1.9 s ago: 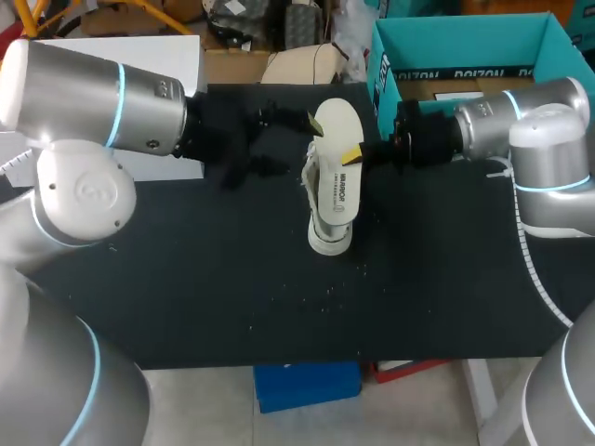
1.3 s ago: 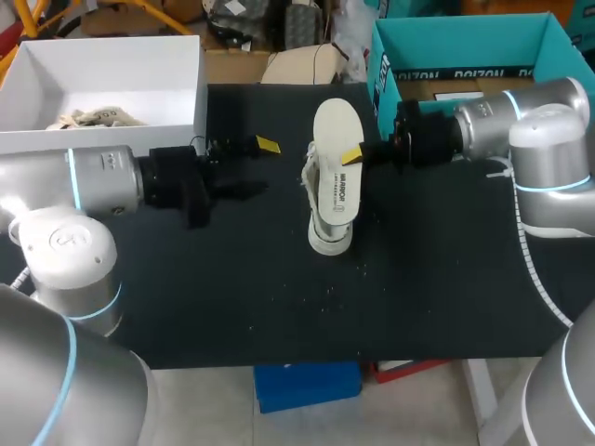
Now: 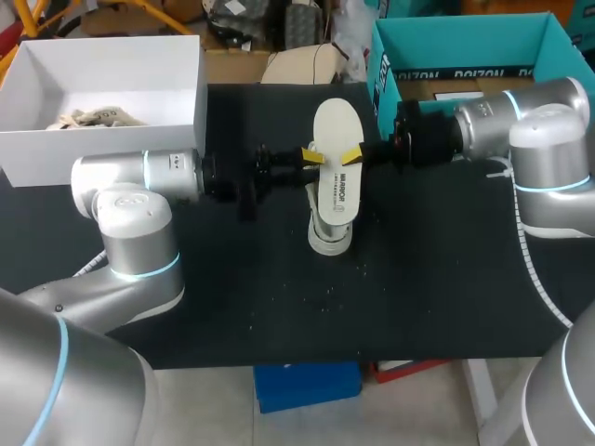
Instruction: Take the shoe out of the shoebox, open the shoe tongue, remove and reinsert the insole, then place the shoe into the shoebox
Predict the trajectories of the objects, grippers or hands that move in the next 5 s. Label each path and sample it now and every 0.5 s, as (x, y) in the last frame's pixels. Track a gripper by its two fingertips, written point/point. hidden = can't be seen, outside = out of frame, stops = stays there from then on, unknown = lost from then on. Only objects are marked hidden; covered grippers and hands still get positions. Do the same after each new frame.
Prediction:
white insole: (338, 161) (339, 161) (339, 161) (323, 182) (308, 201) (300, 211) (303, 226) (308, 227) (312, 228) (319, 220) (327, 209)
robot's left gripper: (323, 161)/(322, 174) (334, 163)/(334, 168) (338, 163)/(338, 165) (334, 170)/(333, 172) (305, 207)/(304, 208) (299, 211)/(298, 213) (299, 230)/(298, 232) (299, 244)/(298, 245) (311, 230)/(310, 231) (321, 222)/(319, 223) (330, 210)/(328, 211)
robot's right gripper: (339, 162)/(340, 164) (340, 162)/(340, 164) (340, 162)/(341, 164) (349, 158)/(352, 169) (374, 169)/(392, 179) (373, 183)/(400, 180) (378, 196)/(410, 179) (376, 206)/(409, 186) stops

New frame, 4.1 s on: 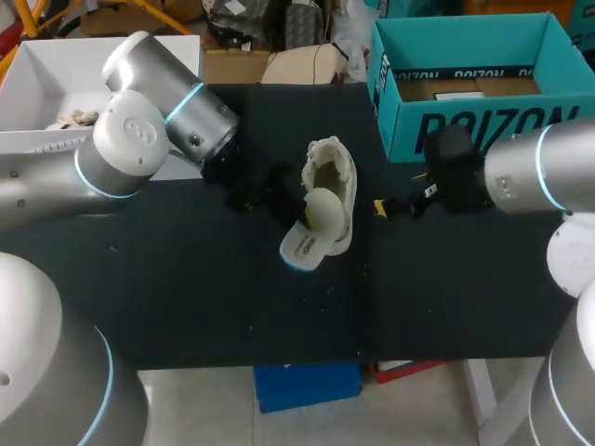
white insole: (313, 229) (321, 218) (329, 207) (330, 206) (331, 206) (331, 199) (334, 190) (339, 187) (337, 191) stops
robot's left gripper: (313, 228)/(312, 229) (324, 220)/(322, 221) (329, 208)/(328, 209) (342, 204)/(325, 214) (333, 223)/(317, 231) (330, 218)/(328, 220) (334, 204)/(332, 205) (341, 206)/(338, 207) (344, 209)/(335, 213) (340, 203)/(330, 206) (334, 218)/(334, 218)

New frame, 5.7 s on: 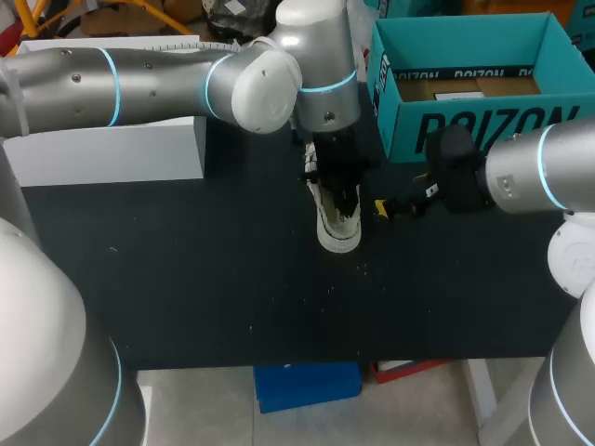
white insole: (336, 192) (336, 192) (336, 192) (336, 192) (336, 192) (336, 192) (336, 192) (338, 192) (341, 191) (340, 173) (307, 117)
white canvas sneaker: (335, 192) (335, 192) (335, 192) (335, 192) (335, 192) (335, 192) (335, 192) (337, 191) (339, 189) (337, 169) (303, 111)
robot's left gripper: (351, 217)/(351, 217) (333, 131)/(333, 131) (328, 124)/(328, 124) (331, 172)/(331, 172) (335, 178)/(335, 178) (320, 164)/(297, 172) (317, 175)/(293, 181) (320, 189)/(302, 193) (324, 197)/(315, 198) (326, 175)/(324, 176) (295, 118)/(294, 119)

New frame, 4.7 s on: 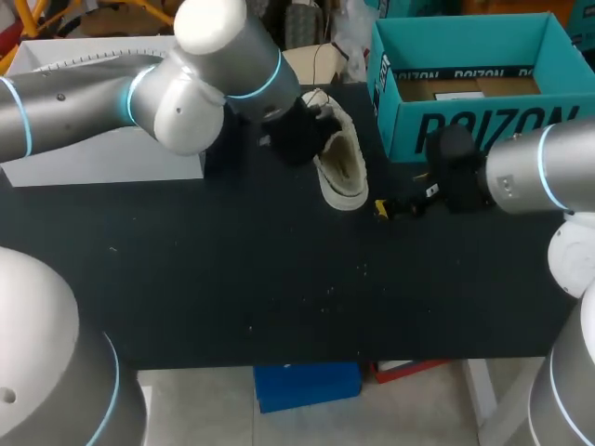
white insole: (337, 156) (287, 91) (210, 50) (208, 50) (206, 50) hidden hidden hidden hidden hidden hidden
white canvas sneaker: (333, 150) (284, 85) (206, 46) (204, 46) (185, 46) (143, 47) (100, 47) (112, 61) (122, 92) (124, 100) (125, 100)
robot's left gripper: (318, 153)/(317, 154) (261, 89)/(260, 91) (186, 62)/(185, 64) (178, 60)/(177, 61) (178, 59)/(177, 61) (128, 62)/(128, 64) (97, 56)/(97, 57) (109, 68)/(109, 69) (123, 97)/(123, 98) (124, 81)/(120, 105) (118, 53)/(111, 85)

